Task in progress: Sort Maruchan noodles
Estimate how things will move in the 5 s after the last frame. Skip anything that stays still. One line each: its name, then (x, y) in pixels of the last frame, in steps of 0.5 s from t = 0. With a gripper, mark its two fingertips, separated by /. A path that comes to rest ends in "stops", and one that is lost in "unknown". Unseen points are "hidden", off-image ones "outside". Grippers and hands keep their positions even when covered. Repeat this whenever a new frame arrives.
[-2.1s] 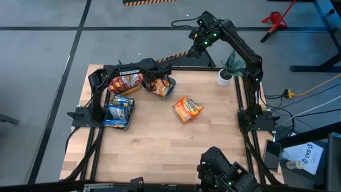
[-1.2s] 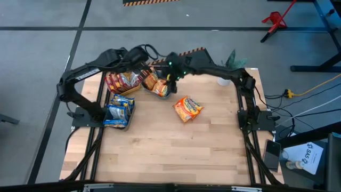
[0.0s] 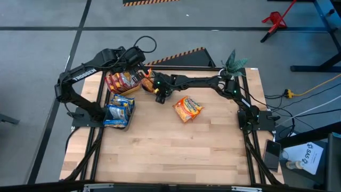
robot's right gripper: (157, 94)/(159, 89) (160, 91)/(160, 90) (156, 88)/(156, 88) (150, 81)/(150, 81) (151, 75)/(151, 75) (153, 76)/(153, 76) (154, 72)/(154, 72) (148, 74)/(148, 74) (143, 76)/(148, 76) (145, 75)/(150, 75) (163, 80)/(168, 77)

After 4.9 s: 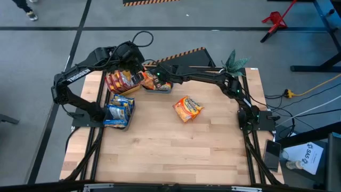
orange Maruchan noodle packet: (160, 83) (160, 83) (161, 83) (163, 83) (164, 83) hidden hidden hidden (153, 84) stops
robot's right gripper: (162, 78)/(167, 76) (159, 86)/(164, 82) (156, 88)/(160, 84) (162, 87)/(163, 86) (159, 82)/(159, 82) (159, 86)/(165, 82) (162, 87)/(164, 85) (161, 85)/(161, 85) (154, 83)/(154, 83) (148, 78)/(148, 78) (149, 75)/(149, 75)

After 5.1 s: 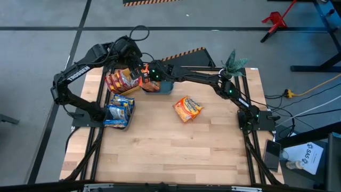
orange Maruchan noodle packet: (152, 84) (158, 85) (160, 85) (161, 85) (161, 85) hidden hidden hidden hidden hidden hidden
robot's left gripper: (137, 60)/(139, 63) (137, 60)/(139, 63) (138, 60)/(139, 63) (136, 58)/(138, 61) (136, 59)/(138, 62) (153, 70)/(153, 73) (174, 92)/(174, 97) (179, 100)/(180, 106) (180, 108)/(181, 113) (179, 113)/(180, 115) (181, 112)/(181, 112)
robot's right gripper: (149, 75)/(149, 75) (148, 77)/(152, 76) (168, 85)/(171, 82) (163, 93)/(167, 87) (182, 94)/(186, 89) (200, 98)/(207, 93) (208, 110)/(216, 107) stops

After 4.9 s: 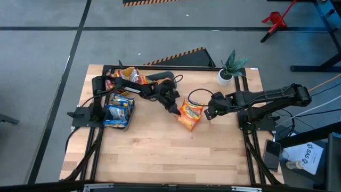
orange Maruchan noodle packet: (189, 116) (181, 95) (165, 81) (164, 81) (163, 82) (162, 83) stops
robot's left gripper: (181, 114)/(181, 114) (175, 96)/(175, 96) (159, 81)/(159, 81) (157, 85)/(157, 85) (157, 84)/(158, 83) (157, 81)/(159, 80) (154, 90)/(154, 90) (151, 86)/(151, 86) (156, 84)/(156, 84) (153, 83)/(153, 83) (151, 73)/(151, 73)
robot's right gripper: (209, 112)/(217, 109) (212, 99)/(220, 98) (216, 92)/(224, 92) (216, 92)/(224, 92) (216, 93)/(223, 93) (216, 93)/(223, 93) (216, 93)/(223, 92) (216, 93)/(223, 92) (216, 93)/(223, 92) (191, 91)/(197, 87) (168, 85)/(169, 84)

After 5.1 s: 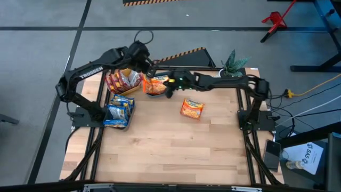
robot's left gripper: (151, 69)/(151, 70) (147, 61)/(147, 61) (147, 61)/(147, 61) (138, 65)/(138, 65) (123, 69)/(123, 69) (120, 62)/(120, 62) (120, 61)/(120, 61) (134, 63)/(134, 64) (161, 90)/(162, 93) (173, 104)/(175, 106) (175, 109)/(178, 111)
robot's right gripper: (164, 84)/(164, 84) (155, 87)/(155, 86) (162, 84)/(162, 84) (155, 84)/(155, 84) (156, 78)/(156, 77) (152, 85)/(152, 85) (156, 83)/(156, 83) (182, 89)/(182, 89) (207, 105)/(212, 104) (198, 105)/(205, 107) (193, 110)/(200, 110)

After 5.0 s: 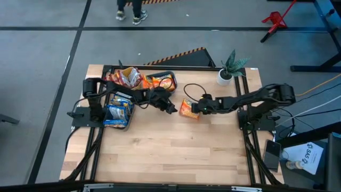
orange Maruchan noodle packet: (190, 109) (188, 110) (184, 111) (181, 112) (180, 113) (178, 116) (176, 109) (170, 90) (166, 81) stops
robot's left gripper: (175, 109)/(178, 111) (174, 107)/(178, 109) (172, 109)/(177, 111) (173, 112)/(178, 113) (174, 114)/(179, 115) (176, 113)/(179, 113) (174, 106)/(176, 104) (168, 85)/(169, 83) (156, 70)/(158, 69) (154, 69)/(156, 68) (153, 71)/(155, 70)
robot's right gripper: (193, 110)/(200, 110) (190, 110)/(196, 110) (187, 109)/(193, 109) (180, 111)/(186, 110) (180, 114)/(186, 112) (177, 116)/(181, 115) (175, 110)/(177, 109) (172, 88)/(174, 86) (166, 79)/(167, 78) (163, 78)/(163, 77) (163, 81)/(164, 79)

